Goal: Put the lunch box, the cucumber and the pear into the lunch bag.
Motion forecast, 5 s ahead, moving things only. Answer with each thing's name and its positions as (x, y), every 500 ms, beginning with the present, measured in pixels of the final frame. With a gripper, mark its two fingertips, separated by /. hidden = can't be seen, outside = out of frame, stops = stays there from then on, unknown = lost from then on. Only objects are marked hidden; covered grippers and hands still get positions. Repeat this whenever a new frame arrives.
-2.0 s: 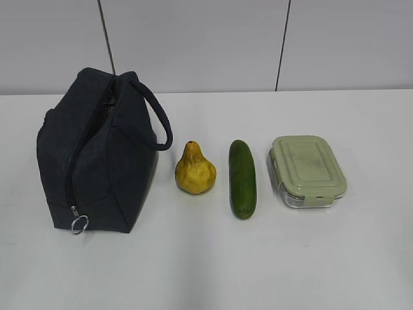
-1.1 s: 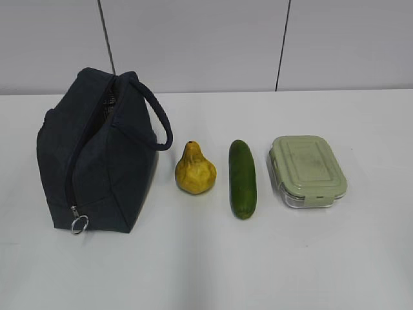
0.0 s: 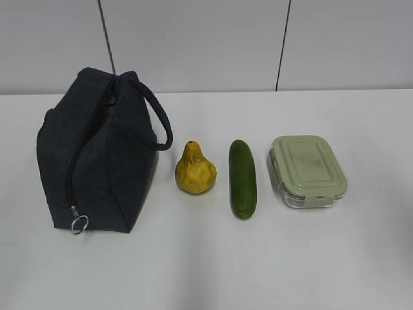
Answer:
green-lidded lunch box: (308, 171) (308, 171) (308, 171) (308, 171) (308, 171) (308, 171) (308, 171) (308, 171) (305, 170) (299, 170) (297, 170)
robot's right gripper: outside (372, 122)/(412, 121) (339, 114)/(366, 122) (344, 132)/(367, 144) (332, 155)/(356, 166) (325, 143)/(347, 152) (321, 152)/(342, 162) (314, 162)/(332, 173) (307, 165)/(324, 177) (309, 164)/(322, 174) (309, 163)/(320, 173)

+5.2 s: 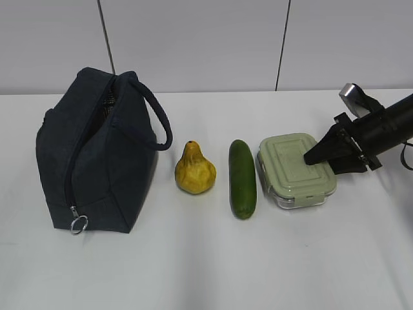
green-lidded lunch box: (297, 170) (297, 170) (297, 170) (297, 170) (297, 170) (297, 170) (297, 170) (297, 169) (297, 168) (296, 164) (298, 156)
robot's left gripper: outside outside outside outside (1, 147)/(23, 141) (38, 161)/(53, 156) (57, 151)/(57, 151) (57, 151)/(57, 151) (56, 152)/(57, 152) (56, 153)/(56, 153) (58, 157)/(58, 157)
robot's right gripper: (309, 163)/(320, 173) (309, 163)/(320, 173) (309, 163)/(319, 172) (309, 163)/(319, 172) (309, 163)/(319, 173) (309, 163)/(319, 173) (309, 163)/(319, 172) (309, 163)/(319, 172) (310, 159)/(320, 168) (308, 156)/(319, 165) (311, 148)/(322, 157)

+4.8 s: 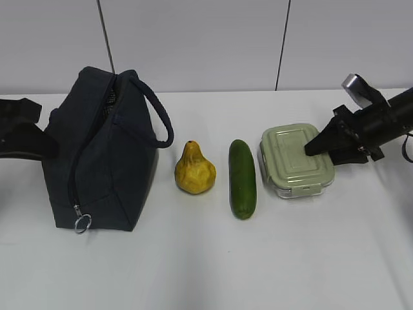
green-lidded lunch box: (297, 160) (299, 146) (299, 127) (276, 123) (245, 120) (223, 90) (191, 80) (140, 56) (91, 49) (81, 47) (82, 74)
robot's right gripper: (309, 151)/(319, 161) (311, 138)/(322, 147) (311, 121)/(321, 131) (286, 116)/(297, 126) (258, 111)/(269, 122) (241, 82)/(249, 97) (208, 75)/(217, 92) (165, 37)/(176, 56) (114, 42)/(129, 61) (106, 33)/(122, 53) (104, 65)/(120, 82)

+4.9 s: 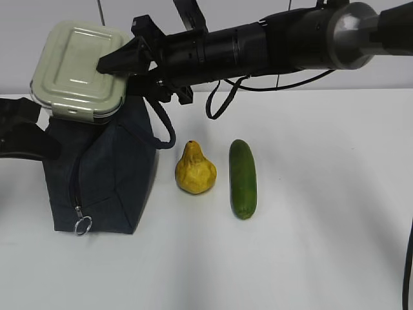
green-lidded lunch box: (81, 72) (92, 89) (116, 107) (132, 117) (140, 123) (140, 133) (130, 143) (121, 152) (115, 157) (113, 157) (112, 157)
dark navy lunch bag: (101, 154) (103, 157) (105, 155) (107, 153) (109, 151) (109, 150) (107, 151) (106, 152) stops
robot's right gripper: (104, 63)/(119, 81) (112, 83)/(129, 97) (132, 98)/(149, 109) (147, 113)/(164, 121) (159, 118)/(177, 124) (142, 130)/(160, 135) (131, 132)/(153, 139) (120, 122)/(147, 129) (169, 85)/(197, 80) (204, 94)/(233, 88) (238, 144)/(267, 139)

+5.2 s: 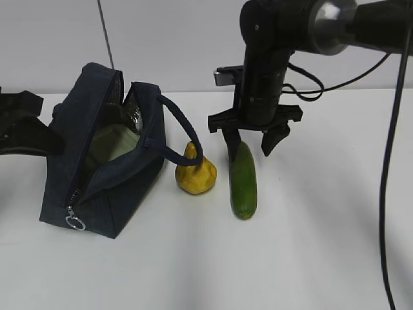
green cucumber: (243, 179) (243, 178) (246, 156) (239, 101) (189, 82) (133, 104) (124, 112) (117, 124) (115, 148) hidden hidden
robot's right gripper: (233, 156)/(262, 152) (229, 180)/(257, 176) (234, 186)/(253, 183) (230, 109)/(250, 106) (169, 64)/(190, 68) (111, 107)/(133, 110) (100, 108)/(126, 112) (95, 104)/(129, 112) (116, 69)/(151, 73) (171, 29)/(204, 25) (203, 57)/(235, 48)

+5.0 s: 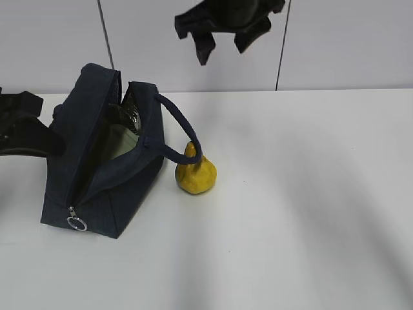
yellow pear: (195, 170) (195, 170) (195, 170) (195, 170) (195, 170) (194, 172) (194, 175) (195, 177) (229, 168) (227, 132) (180, 87)
robot's right gripper: (203, 57)/(235, 48) (229, 140)/(259, 126) (212, 180)/(237, 163) (194, 179)/(218, 163) (178, 166)/(204, 153) (173, 155)/(198, 144) (176, 158)/(192, 151) (181, 160)/(192, 155) (211, 152)/(222, 145) (212, 117)/(223, 110) (177, 59)/(191, 56)

